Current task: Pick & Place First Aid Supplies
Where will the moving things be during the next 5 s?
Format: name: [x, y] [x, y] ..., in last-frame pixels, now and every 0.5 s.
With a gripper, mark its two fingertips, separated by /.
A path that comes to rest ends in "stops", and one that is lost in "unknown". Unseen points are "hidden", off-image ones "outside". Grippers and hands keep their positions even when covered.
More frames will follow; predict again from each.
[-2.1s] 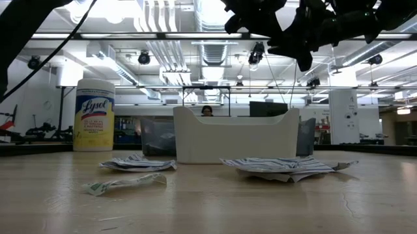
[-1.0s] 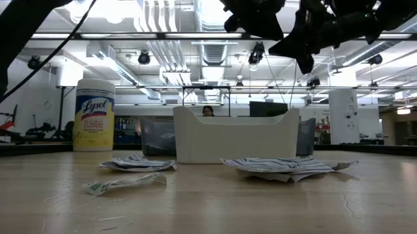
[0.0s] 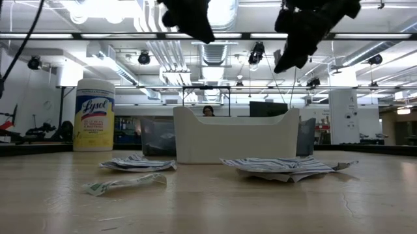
small wrapped bandage: [279, 60] [265, 77] hidden hidden hidden hidden hidden hidden hidden hidden hidden
robot's left gripper: [210, 40]/[214, 39] [178, 47]/[181, 44] [158, 62]/[161, 59] [151, 69]/[153, 66] [151, 69]/[153, 65] [152, 67]/[154, 63] [152, 54]/[152, 48] [153, 38]/[153, 31] [157, 24]/[159, 11] [142, 32]/[147, 13] [131, 76]/[139, 61]
robot's right gripper: [274, 72]/[274, 72] [262, 90]/[262, 90] [264, 118]/[264, 118] [272, 136]/[272, 136] [274, 143]/[273, 144] [270, 104]/[270, 105] [278, 51]/[277, 54] [301, 44]/[300, 48] [309, 44]/[308, 47] [308, 52]/[306, 57] [308, 57]/[307, 60]

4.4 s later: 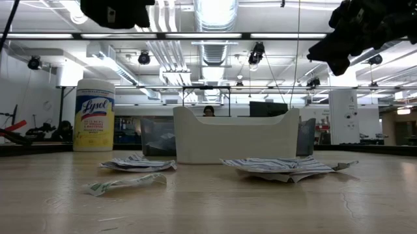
bandage in green-printed wrapper: [124, 184] [124, 184] [124, 184] [124, 184] [124, 185] [119, 184] [101, 181] [98, 178] stops
robot's left gripper: [147, 24]/[150, 6] [132, 70]/[140, 54] [126, 83]/[134, 70] [115, 138]/[125, 131] [107, 174]/[119, 171] [84, 206]/[96, 208] [80, 204]/[81, 204] [127, 107]/[127, 107] [144, 89]/[144, 89] [112, 138]/[126, 131] [102, 164]/[120, 159]
robot's right gripper: [308, 51]/[306, 56] [308, 54]/[307, 57] [309, 62]/[308, 65] [311, 63]/[310, 66] [311, 60]/[310, 63] stops

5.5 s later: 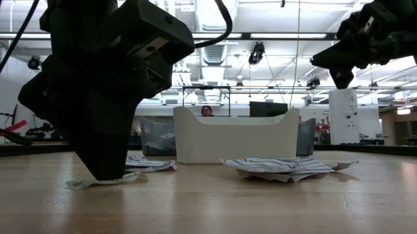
bandage in green-printed wrapper: [106, 181] [103, 180] [98, 178] [96, 177] [96, 177] [97, 177] [101, 173] [118, 162] [183, 107] [248, 51] [254, 46]
robot's left gripper: [103, 183]/[116, 179] [110, 183]/[113, 182] [46, 172]/[48, 172] [116, 137]/[121, 136] [117, 149]/[142, 140] [99, 185]/[121, 182] [88, 209]/[96, 210] [136, 154]/[136, 154] [259, 12]/[259, 12] [269, 26]/[269, 26] [255, 44]/[255, 44]
robot's right gripper: [312, 59]/[311, 62] [312, 59]/[311, 62] [312, 59]/[311, 62] [312, 59]/[311, 62] [312, 59]/[311, 62] [312, 59]/[311, 62] [312, 59]/[311, 62] [312, 59]/[311, 62] [323, 26]/[320, 30] [316, 11]/[311, 18] [274, 29]/[272, 41]

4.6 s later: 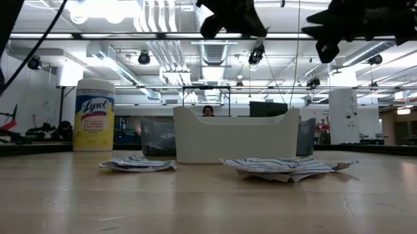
bandage in green-printed wrapper: [261, 40] [253, 47] [245, 54] [240, 58] [239, 60] [239, 60] [239, 60] [242, 67] [255, 82] [269, 99] [274, 112]
robot's left gripper: [266, 31]/[266, 31] [253, 45]/[253, 45] [241, 56]/[241, 56] [240, 57]/[240, 57] [240, 58]/[240, 58] [240, 58]/[240, 58] [240, 58]/[240, 58] [236, 59]/[242, 60] [215, 65]/[222, 67] [190, 90]/[198, 92] [158, 95]/[168, 95]
robot's right gripper: [307, 19]/[302, 28] [266, 32]/[265, 44] [247, 43]/[248, 55] [241, 51]/[243, 61] [241, 55]/[242, 61] [241, 57]/[241, 59] [241, 57]/[241, 57] [242, 58]/[242, 58] [255, 78]/[255, 78] [272, 90]/[272, 90] [274, 118]/[274, 118]

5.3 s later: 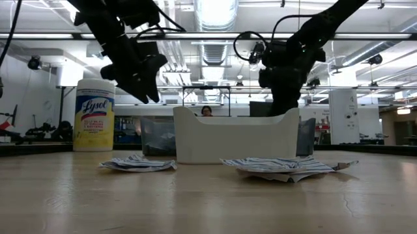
robot's left gripper: [148, 101]/[158, 100] [147, 104]/[157, 104] [146, 105]/[156, 105] [149, 103]/[159, 103] [150, 103]/[160, 102] [150, 103]/[160, 102] [150, 102]/[160, 102] [151, 104]/[160, 103] [152, 104]/[161, 100] [147, 100]/[156, 92] [137, 109]/[144, 101]
robot's right gripper: [268, 121]/[268, 121] [257, 120]/[257, 120] [260, 127]/[260, 127] [253, 120]/[253, 120] [256, 121]/[256, 121] [257, 125]/[258, 126] [263, 106]/[266, 108] [280, 84]/[281, 87] [331, 36]/[329, 41] [399, 33]/[392, 40] [388, 90]/[384, 95]

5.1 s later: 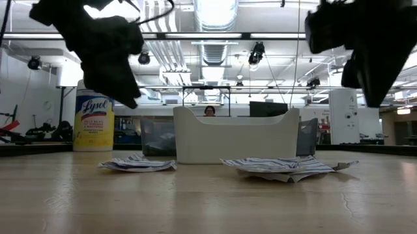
long white wrapped bandage: [329, 166] [329, 166] [329, 166] [329, 166] [331, 166] [338, 166] [367, 156] hidden hidden hidden hidden
robot's left gripper: [135, 108]/[139, 99] [117, 86]/[109, 71] [112, 81]/[103, 65] stops
robot's right gripper: [375, 100]/[372, 106] [333, 132]/[340, 139] [338, 156]/[349, 161] [344, 169]/[356, 174] [345, 174]/[353, 176] [358, 176]/[358, 176] [403, 171]/[403, 171] [411, 144]/[411, 144] [301, 63]/[301, 63] outside [237, 7]/[237, 7]

